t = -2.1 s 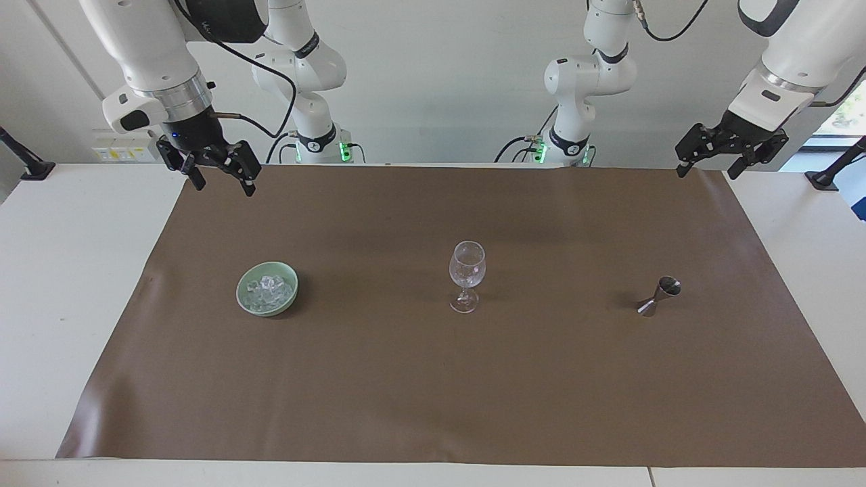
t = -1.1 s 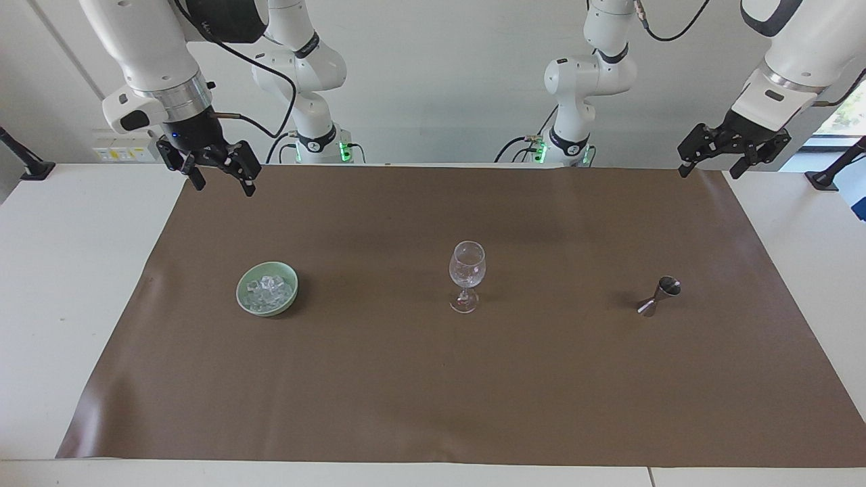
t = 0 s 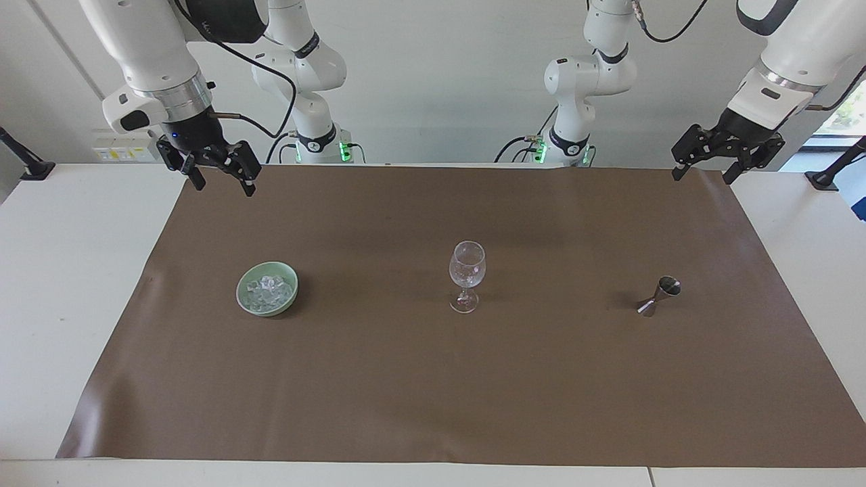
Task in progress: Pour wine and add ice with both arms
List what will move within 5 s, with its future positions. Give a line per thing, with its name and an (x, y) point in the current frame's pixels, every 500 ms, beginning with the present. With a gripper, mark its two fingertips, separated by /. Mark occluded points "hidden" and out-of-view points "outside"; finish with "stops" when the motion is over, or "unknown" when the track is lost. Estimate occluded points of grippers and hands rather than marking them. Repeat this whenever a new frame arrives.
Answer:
robot's left gripper: (679, 177)/(726, 180) (680, 186)/(728, 190) (679, 188)/(728, 191) (677, 203)/(723, 206) (675, 224)/(718, 224) (684, 250)/(711, 238) (707, 269)/(713, 245) (713, 291)/(702, 259) (715, 303)/(697, 269) (689, 309)/(670, 276) (673, 309)/(656, 282)

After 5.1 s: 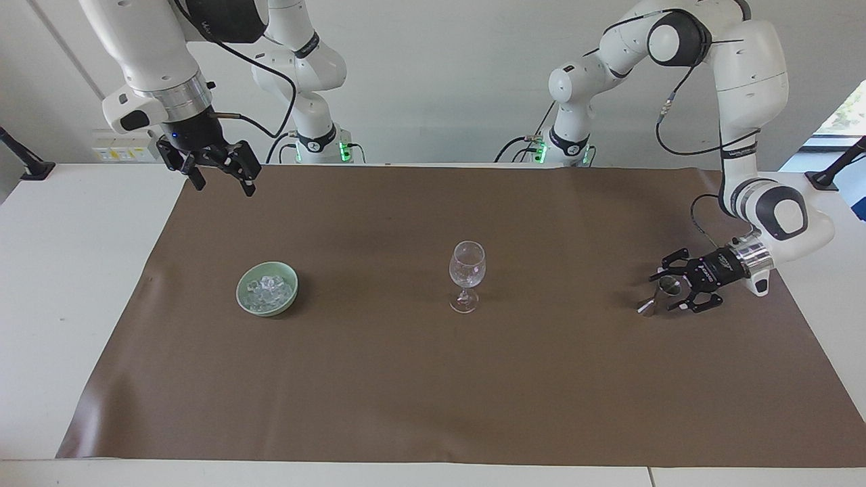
steel jigger: (659, 296) (659, 296) (659, 296) (659, 296) (658, 293) (645, 288) (618, 283) (588, 278) (553, 272) (520, 267) (503, 266)
robot's left gripper: (670, 309)/(653, 282) (663, 309)/(647, 286) (661, 308)/(647, 289) (660, 303)/(655, 297) (660, 301)/(655, 294) (645, 296)/(640, 289) (619, 293)/(615, 286) (585, 289)/(580, 281) (555, 283)/(550, 275) (519, 277)/(516, 270) (501, 275)/(501, 269)

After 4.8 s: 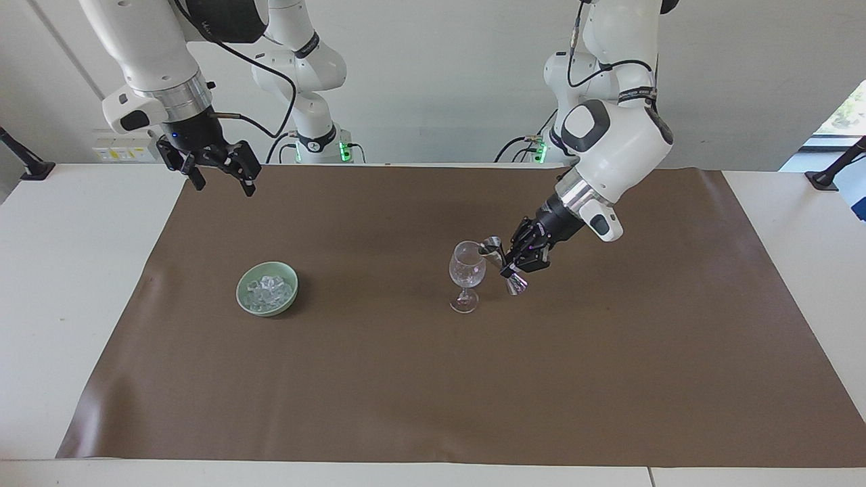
steel jigger: (505, 265) (500, 266) (502, 269) (502, 270) (498, 271) (493, 269) (494, 269) (491, 268) (498, 271) (512, 278) (564, 291)
robot's left gripper: (505, 275)/(504, 269) (498, 275)/(499, 269) (500, 276)/(503, 271) (501, 277)/(505, 273) (497, 277)/(502, 273) (492, 275)/(498, 272) (492, 273)/(499, 271) (491, 272)/(498, 270) (496, 275)/(503, 272) (511, 284)/(514, 279) (565, 300)/(564, 295)

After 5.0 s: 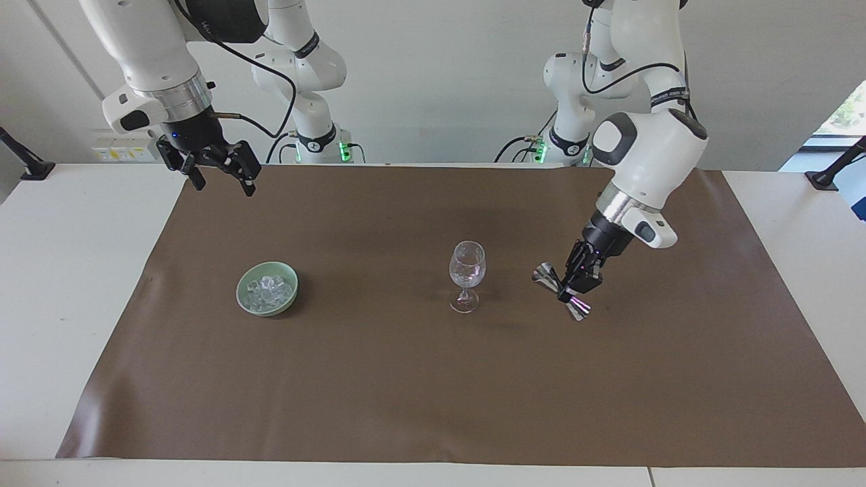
steel jigger: (562, 291) (613, 299) (648, 304) (665, 305) (671, 301) stops
robot's left gripper: (562, 300)/(561, 294) (618, 310)/(613, 304) (653, 315)/(646, 308) (669, 314)/(661, 308) (673, 310)/(666, 305) (676, 308)/(669, 303) (691, 314)/(663, 292) (708, 314)/(672, 286) (724, 295)/(687, 268) (741, 290)/(708, 263) (724, 281)/(708, 255)
robot's right gripper: (203, 187)/(250, 192) (204, 187)/(250, 192) (209, 190)/(257, 193) (218, 229)/(266, 225) (235, 259)/(279, 251) (241, 280)/(283, 271) (244, 286)/(284, 277) (249, 285)/(284, 277) (255, 285)/(282, 279) stops

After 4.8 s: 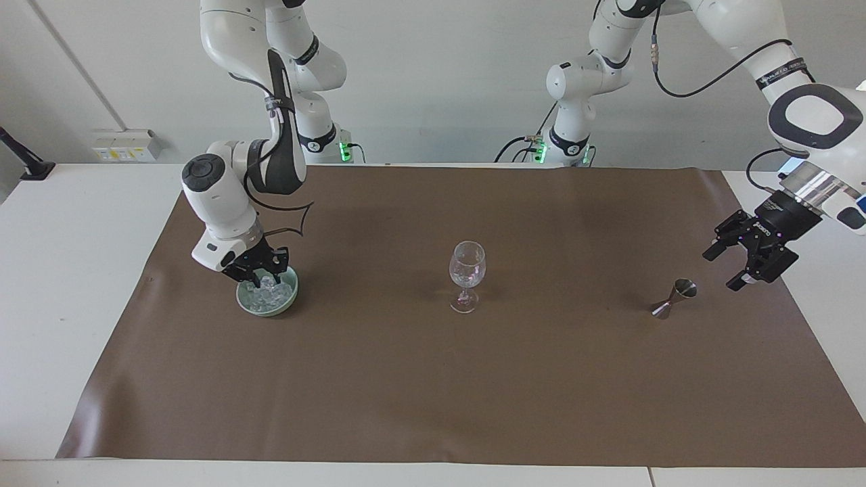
clear ice cube: (267, 283) (267, 283) (261, 281) (248, 265) (270, 251) (337, 234) (395, 215) (442, 217) (455, 230) (465, 240) (470, 246)
robot's left gripper: (732, 286)/(710, 259) (703, 265)/(702, 243) (700, 215)/(732, 206) (684, 172)/(728, 171) (670, 155)/(717, 156) (677, 152)/(725, 154) (676, 150)/(723, 152) (674, 157)/(722, 158) stops
robot's right gripper: (259, 285)/(278, 281) (264, 285)/(273, 283) (259, 284)/(268, 282) (246, 267)/(256, 266) (268, 253)/(279, 252) (334, 234)/(345, 234) (393, 217)/(404, 217) (439, 218)/(449, 218) (453, 232)/(463, 232) (465, 244)/(475, 244) (467, 249)/(477, 249)

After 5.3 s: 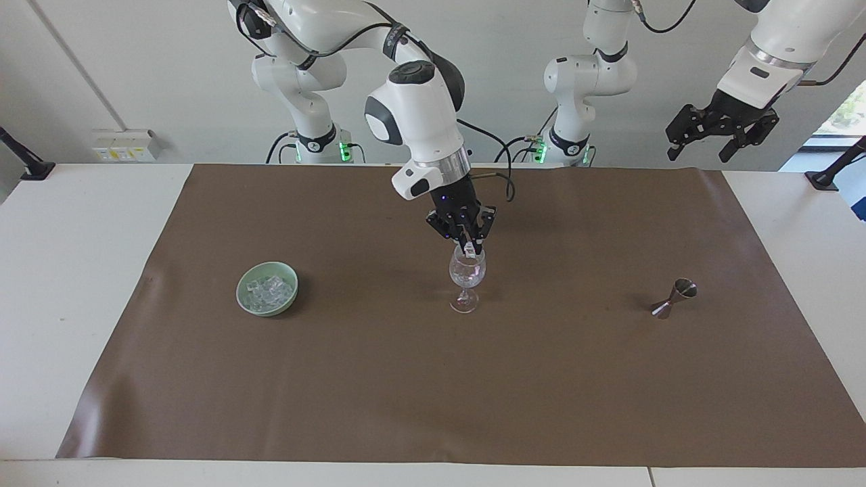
clear ice cube: (470, 249) (470, 253) (469, 259) (468, 275) stops
robot's right gripper: (467, 252)/(477, 252) (467, 256)/(477, 257) (465, 257)/(479, 257) (457, 255)/(485, 255) (441, 252)/(485, 251) (401, 262)/(447, 265) (345, 253)/(394, 259) (285, 226)/(334, 234) (225, 201)/(273, 207) (213, 194)/(260, 200) (211, 191)/(258, 196)

